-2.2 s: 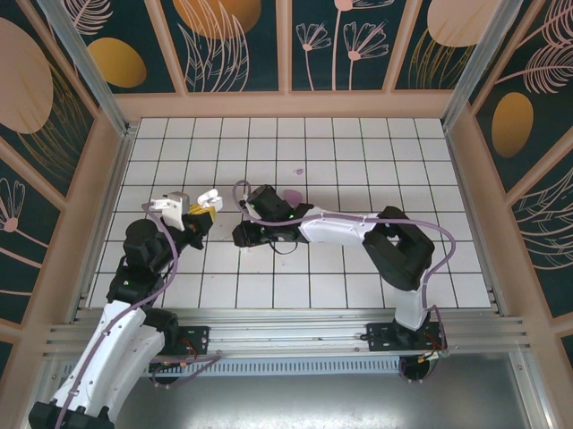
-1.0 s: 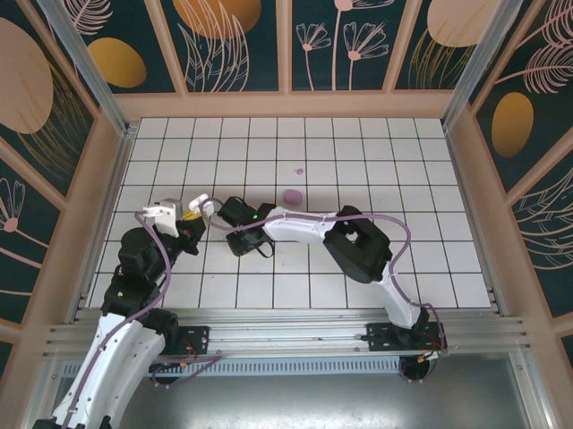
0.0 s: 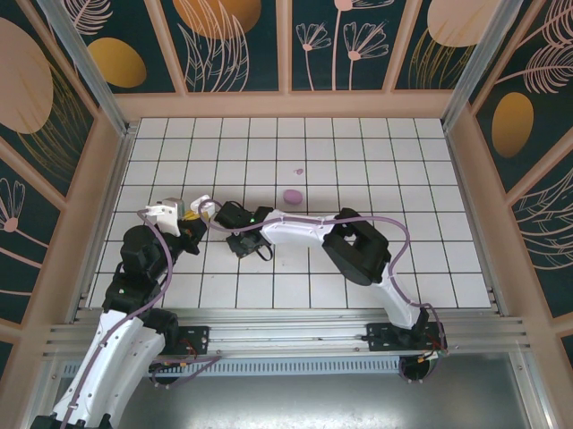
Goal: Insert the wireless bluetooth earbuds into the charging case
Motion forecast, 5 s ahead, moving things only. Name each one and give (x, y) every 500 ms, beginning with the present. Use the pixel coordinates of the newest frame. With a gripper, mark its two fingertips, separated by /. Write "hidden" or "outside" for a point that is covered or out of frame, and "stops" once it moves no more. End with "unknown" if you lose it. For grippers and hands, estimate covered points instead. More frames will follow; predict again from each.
white charging case: (202, 206) (211, 204) (233, 202) (259, 198) (267, 188) (269, 187) stops
robot's left gripper: (199, 212)/(203, 213) (204, 210)/(208, 211) (224, 205)/(226, 207) (254, 203)/(257, 205) (263, 192)/(266, 195) (265, 191)/(268, 194) stops
robot's right gripper: (242, 247)/(247, 244) (266, 228)/(271, 226) (281, 183)/(287, 183) (292, 173)/(298, 172) (286, 171)/(291, 169) (277, 178)/(282, 176) (275, 177)/(280, 174) (272, 172)/(277, 170) (278, 173)/(282, 170) (278, 176)/(282, 174) (275, 180)/(284, 174)

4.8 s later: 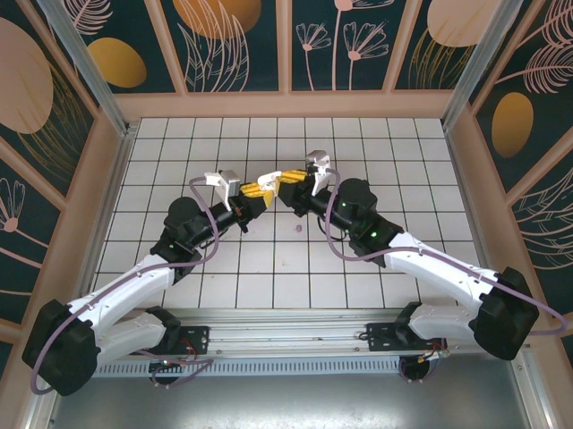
white charging case: (270, 183) (271, 184) (279, 202) (280, 205) (280, 207) (277, 202) (273, 198) (271, 194) (264, 183) (250, 183) (236, 188)
white earbud: (275, 181) (275, 183) (285, 204) hidden hidden hidden hidden hidden hidden hidden hidden
robot's left gripper: (267, 188)/(269, 190) (267, 189)/(270, 192) (274, 205)/(276, 208) (277, 212)/(278, 215) (271, 207)/(273, 210) (267, 201)/(268, 203) (268, 199)/(269, 202) (262, 190)/(268, 200) (223, 182)/(245, 185) (186, 196)/(217, 196) (185, 197)/(217, 198)
robot's right gripper: (277, 179)/(283, 175) (274, 180)/(289, 171) (290, 174)/(307, 169) (280, 188)/(288, 187) (275, 203)/(278, 201) (290, 202)/(297, 197) (277, 204)/(280, 201) (276, 201)/(277, 199) (271, 185)/(274, 184) (235, 194)/(238, 194) (224, 192)/(233, 195)

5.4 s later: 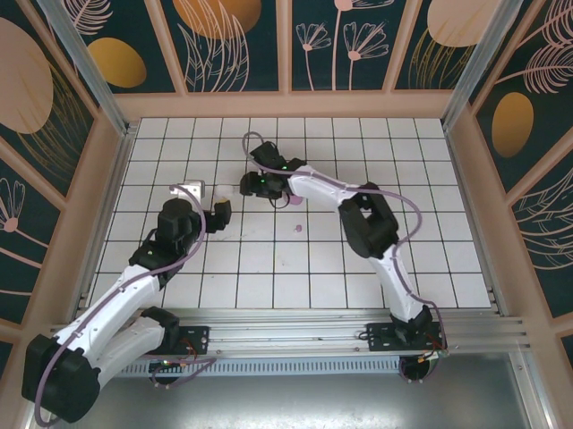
purple charging case: (293, 197) hidden hidden hidden hidden hidden hidden hidden hidden hidden (281, 194)
robot's left gripper: (193, 198)/(223, 201) (208, 197)/(236, 200) (208, 196)/(236, 199) (207, 196)/(236, 200) (213, 195)/(240, 202) (237, 190)/(256, 211) (271, 191)/(283, 218) (287, 188)/(295, 211) (295, 193)/(300, 211) (296, 200)/(299, 211) (289, 200)/(291, 210)
robot's right gripper: (245, 190)/(261, 192) (284, 195)/(305, 200) (281, 197)/(305, 203) (285, 195)/(306, 200) (287, 196)/(302, 198) (286, 176)/(303, 176) (292, 185)/(309, 184) (295, 198)/(311, 197) (290, 203)/(306, 201) (291, 204)/(307, 202) (296, 193)/(317, 190)

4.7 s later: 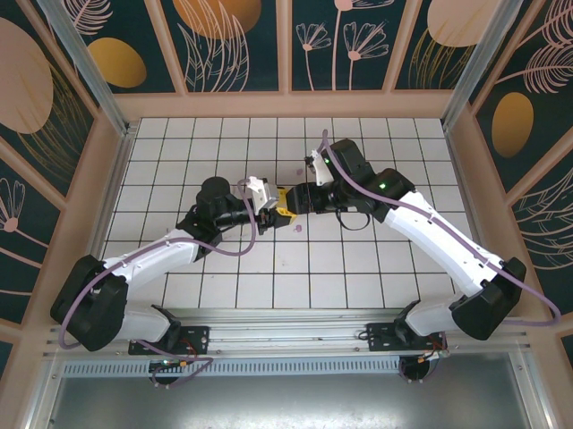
purple charging case: hidden (281, 194) (277, 194) (275, 192) (273, 191) (272, 193) (273, 195) (270, 198) stops
robot's left gripper: (296, 199)/(299, 210) (278, 194)/(281, 203) (273, 194)/(276, 202) (274, 193)/(276, 201) (271, 196)/(273, 205) (270, 196)/(273, 205) (269, 198)/(272, 206) (268, 198)/(271, 206) (271, 203)/(273, 211) stops
robot's right gripper: (289, 203)/(308, 201) (306, 188)/(324, 184) (281, 202)/(296, 193) (279, 200)/(295, 190) (274, 187)/(290, 179) (277, 185)/(294, 178) (277, 181)/(294, 174) (279, 201)/(293, 190) (276, 205)/(289, 193) (277, 208)/(291, 195) (280, 191)/(296, 182)

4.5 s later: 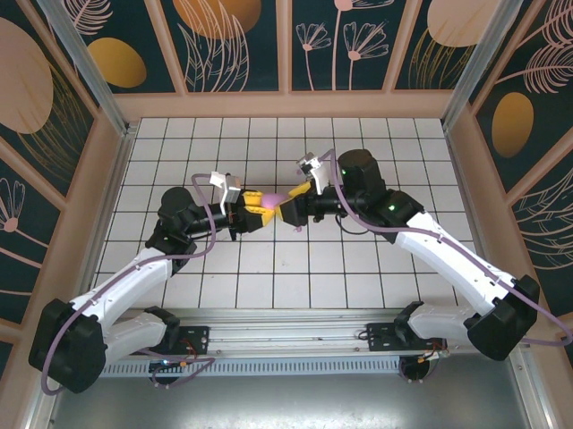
purple charging case: (273, 202) (274, 201) (275, 200) (276, 199) (277, 198) (277, 198) (276, 195) (275, 193) (268, 190) stops
robot's right gripper: (277, 208)/(291, 195) (281, 191)/(296, 182) (281, 191)/(296, 184) (282, 194)/(297, 187) (283, 191)/(299, 185) (283, 190)/(301, 186) (288, 187)/(306, 185) (313, 169)/(330, 174) (307, 199)/(321, 204) (296, 216)/(305, 219) (297, 225)/(306, 227)

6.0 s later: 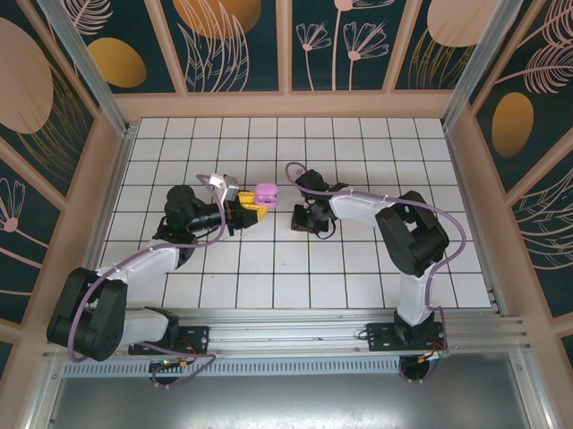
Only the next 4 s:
robot's right gripper: (297, 228)/(303, 229) (297, 226)/(301, 226) (304, 212)/(309, 213) (291, 208)/(296, 209) (283, 202)/(288, 202) (278, 198)/(282, 198) (272, 196)/(277, 197) (268, 199)/(275, 199) (266, 201)/(278, 201)

